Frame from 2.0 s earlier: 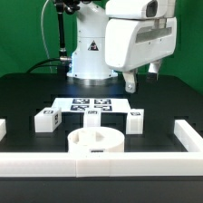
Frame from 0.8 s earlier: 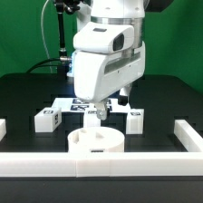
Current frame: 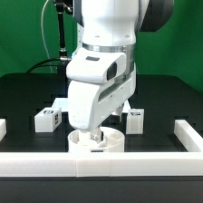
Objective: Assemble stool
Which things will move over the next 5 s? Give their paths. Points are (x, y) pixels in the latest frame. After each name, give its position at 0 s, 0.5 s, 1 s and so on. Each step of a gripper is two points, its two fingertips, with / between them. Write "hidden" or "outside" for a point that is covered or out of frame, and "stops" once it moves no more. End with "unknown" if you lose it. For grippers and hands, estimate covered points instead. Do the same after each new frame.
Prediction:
round white stool seat: (96, 143) (95, 144) (94, 145) (94, 145) (119, 145) (144, 145) (161, 144) stops
gripper: (100, 137)/(115, 123) (98, 143)/(112, 128) (104, 137)/(107, 134) (105, 135)/(106, 135) (122, 134)/(122, 134) (152, 135)/(152, 134) (167, 134)/(167, 133) (165, 137)/(169, 130) (161, 122)/(172, 109) (133, 113)/(146, 103) (127, 114)/(145, 105)

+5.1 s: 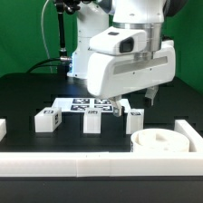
white stool leg with tags: (135, 121) (135, 121) (135, 121) (135, 121) (135, 121) (135, 121) (135, 121) (137, 121) (141, 109) (147, 100) (154, 98)
gripper: (124, 114)/(145, 106) (121, 115)/(151, 111) (122, 114)/(155, 113) (120, 114)/(153, 113) (118, 112)/(150, 112) (122, 113)/(153, 113) (122, 120)/(153, 119) (127, 122)/(148, 121) (131, 118)/(147, 118) (139, 92)/(155, 91) (144, 95)/(161, 94)

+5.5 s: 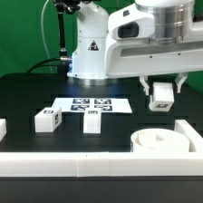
white stool leg with tags: (162, 97) (174, 87) (178, 95) (179, 96) (180, 99) (183, 104) (183, 107) (184, 109) (183, 113) (182, 117) (180, 118)
gripper: (152, 92)/(170, 91) (164, 83)/(183, 80) (168, 86)/(188, 83) (167, 86)/(186, 83) (168, 88)/(187, 85) (173, 94)/(192, 91) (175, 96)/(194, 94) (174, 99)/(193, 96) (174, 102)/(192, 100) (173, 107)/(192, 104) (168, 108)/(186, 106)

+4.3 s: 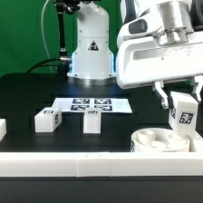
round white stool seat: (160, 144) (158, 145) (156, 144) (158, 144) stops
white stool leg with tags: (183, 116) (181, 117) (178, 118) stops
gripper: (173, 106)/(192, 103) (171, 107)/(190, 105) (167, 109)/(186, 106) (160, 105)/(196, 100) (163, 87)/(201, 82) (162, 90)/(199, 85) (161, 93)/(198, 87) (165, 95)/(199, 89) (168, 98)/(195, 90) (174, 102)/(187, 93) (182, 107)/(179, 97)

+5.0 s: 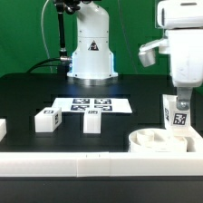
white stool leg with tags: (177, 118) (177, 118) (172, 118) (171, 118) (169, 117) (168, 117) (170, 117) (170, 117) (170, 118) (172, 118) (176, 117)
gripper: (182, 107)/(179, 97) (190, 110)/(178, 100) (190, 108)/(183, 102) (185, 105)/(185, 105) (184, 105)/(184, 105) (182, 106)/(178, 98) (181, 110)/(178, 100) (177, 112)/(175, 102) (176, 110)/(175, 105) (172, 110)/(179, 106) (172, 110)/(187, 106)

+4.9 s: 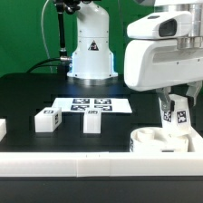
white stool leg with tags: (175, 117) (180, 117) (180, 117) (183, 118) (184, 118) stops
gripper: (172, 110)/(186, 106) (173, 109)/(190, 107) (171, 109)/(192, 108) (174, 108)/(192, 110) (176, 107)/(190, 110) (173, 102)/(200, 107) (171, 99)/outside (170, 97)/outside (173, 100)/outside (174, 100)/(198, 91) (182, 102)/(189, 92)

